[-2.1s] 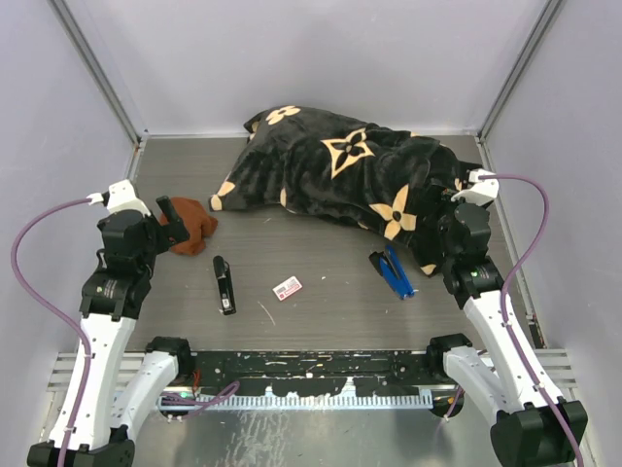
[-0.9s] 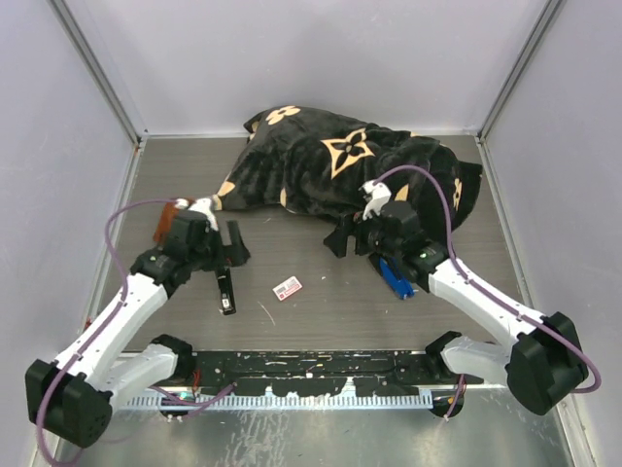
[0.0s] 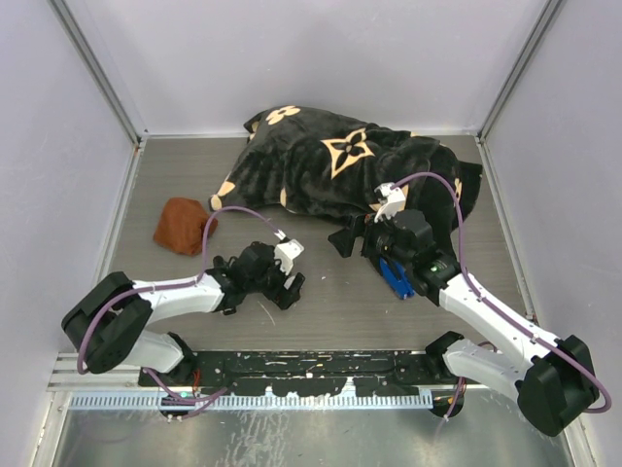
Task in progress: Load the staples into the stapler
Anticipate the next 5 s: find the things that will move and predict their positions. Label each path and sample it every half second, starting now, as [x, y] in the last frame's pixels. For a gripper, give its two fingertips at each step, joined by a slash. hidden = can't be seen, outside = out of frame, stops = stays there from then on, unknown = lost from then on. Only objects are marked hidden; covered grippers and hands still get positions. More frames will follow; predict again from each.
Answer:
red and white staple box: [287, 288] [289, 287] [295, 288] [301, 292] [307, 297] [311, 301] [311, 302] [310, 303] stops
robot's left gripper: [280, 276]/[299, 295] [285, 278]/[298, 293] [291, 285]/[300, 296] [295, 285]/[303, 294] [308, 292]/[314, 303] [312, 296]/[317, 307] [312, 297]/[317, 308] [311, 297]/[317, 308] [309, 299]/[315, 310] [307, 302]/[313, 313] [309, 304]/[315, 317]
robot's right gripper: [330, 237]/[356, 231] [330, 237]/[357, 231] [331, 235]/[358, 230] [338, 242]/[357, 243] [325, 276]/[333, 279] [319, 290]/[325, 293] [318, 293]/[324, 296] [317, 295]/[323, 297] [314, 299]/[319, 301] [311, 301]/[316, 303] [313, 305]/[320, 306]

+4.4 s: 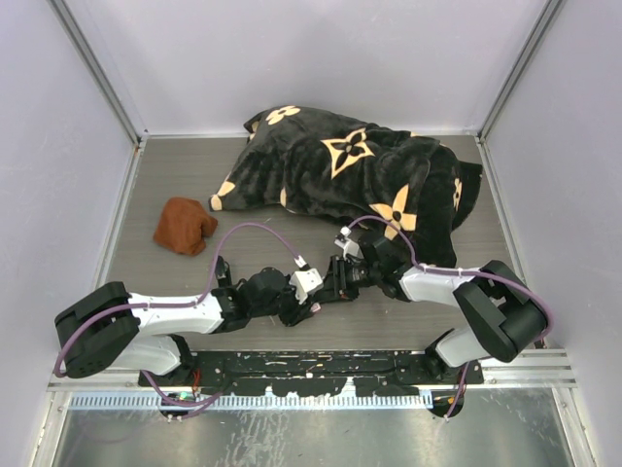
robot's left gripper: [308, 301]/[313, 312] [308, 305]/[314, 316] [307, 299]/[317, 320] [305, 302]/[313, 317] [306, 303]/[312, 316] [306, 304]/[312, 316] [306, 304]/[312, 316] [302, 294]/[316, 318] [290, 283]/[308, 287] [283, 304]/[293, 302] [285, 306]/[295, 304]

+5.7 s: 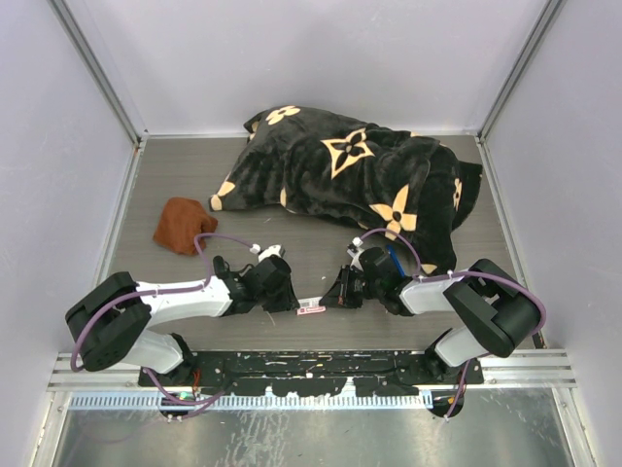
red and white staple box: [311, 306] [310, 306] [310, 306] [311, 306] [311, 305] [310, 305] [309, 304] [308, 303] [310, 299] [312, 294] [317, 285]
robot's left gripper: [293, 305]/[298, 305] [292, 306]/[295, 306] [295, 306]/[296, 305] [295, 304]/[296, 304] [292, 303]/[292, 303] [288, 303]/[288, 303] [286, 303]/[286, 303] [283, 303]/[284, 303] [286, 296]/[286, 296] [288, 290]/[289, 290] [291, 280]/[292, 280]
robot's right gripper: [321, 302]/[321, 302] [321, 302]/[321, 302] [321, 302]/[321, 302] [323, 300]/[323, 300] [324, 301]/[325, 301] [325, 300]/[326, 300] [326, 300]/[326, 300] [326, 300]/[326, 300] [329, 296]/[329, 296] [333, 291]/[333, 291] [339, 284]/[339, 284]

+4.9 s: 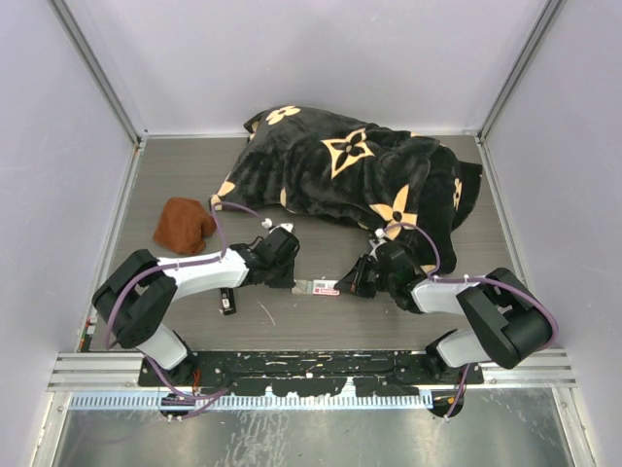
red and white staple box: [316, 287] [318, 280] [319, 278] [322, 277] [325, 277] [325, 277] [325, 277] [325, 277] [325, 277] [325, 277] hidden
black stapler: [224, 285] [224, 285] [224, 285] [224, 285] [224, 285] [224, 285] [225, 285] [227, 284] [237, 286] [255, 290] [275, 297]
robot's left gripper: [291, 283]/[292, 283] [294, 274]/[295, 274] [293, 272]/[294, 272] [289, 272]/[298, 272] [272, 259]/[299, 260] [222, 248]/[256, 243] [202, 272]/[235, 262] [218, 267]/[233, 263] [221, 267]/[229, 265] [249, 269]/[258, 270] [285, 288]/[291, 296]
robot's right gripper: [337, 286]/[337, 286] [340, 280]/[340, 280] [342, 277]/[343, 277] [339, 274]/[346, 278] [340, 270]/[355, 277] [341, 263]/[362, 268] [341, 258]/[364, 260] [341, 264]/[363, 267] [339, 265]/[359, 267] [337, 261]/[358, 261] [338, 259]/[359, 259]

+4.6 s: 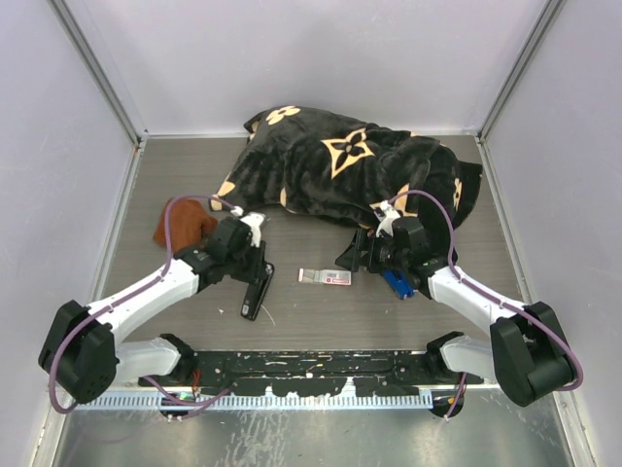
black stapler: [258, 291] [277, 298] [297, 305] [301, 308] [299, 312] [299, 311] [299, 311] [301, 312] [302, 314] [306, 314] [311, 312]
robot's left gripper: [256, 272]/[264, 274] [291, 291]/[296, 299] [309, 294]/[312, 304] [311, 296]/[314, 305] [310, 298]/[313, 308] [312, 297]/[315, 307] [311, 297]/[314, 307] [306, 295]/[309, 305] [302, 298]/[305, 308] [313, 302]/[316, 312] [318, 300]/[321, 309]
robot's right gripper: [337, 261]/[358, 261] [339, 258]/[360, 259] [333, 288]/[345, 291] [329, 293]/[337, 296] [327, 299]/[332, 301] [325, 304]/[329, 306] [324, 303]/[325, 303] [324, 304]/[325, 304] [326, 306]/[327, 306] [327, 309]/[328, 310] [329, 308]/[336, 310]

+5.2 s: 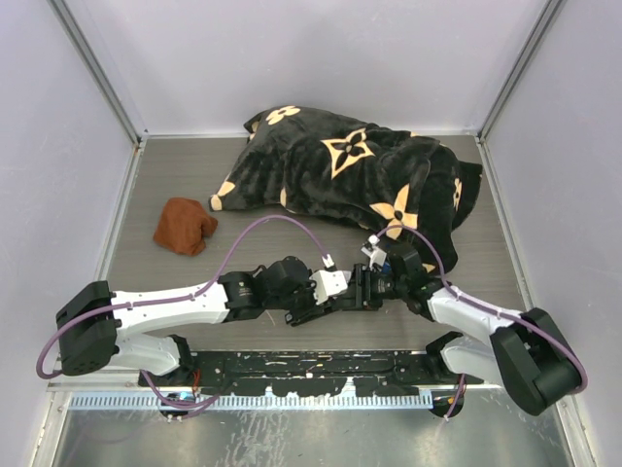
black stapler: [313, 311] [313, 311] [313, 311] [312, 311] [307, 301] [303, 275] [295, 266] [290, 260] [288, 258] [285, 256] [280, 254]
robot's left gripper: [320, 299]/[322, 308] [320, 298]/[323, 307] [320, 298]/[322, 308] [320, 298]/[323, 308] [314, 280]/[325, 311] [283, 241]/[315, 256] [274, 257]/[308, 262] [268, 253]/[303, 258] [264, 250]/[293, 253] [247, 239]/[271, 237] [218, 245]/[240, 240]
robot's right gripper: [332, 306]/[342, 308] [337, 294]/[344, 295] [336, 299]/[340, 300] [333, 303]/[335, 304] [326, 298]/[327, 299] [314, 271]/[315, 272] [302, 261]/[303, 262] stops

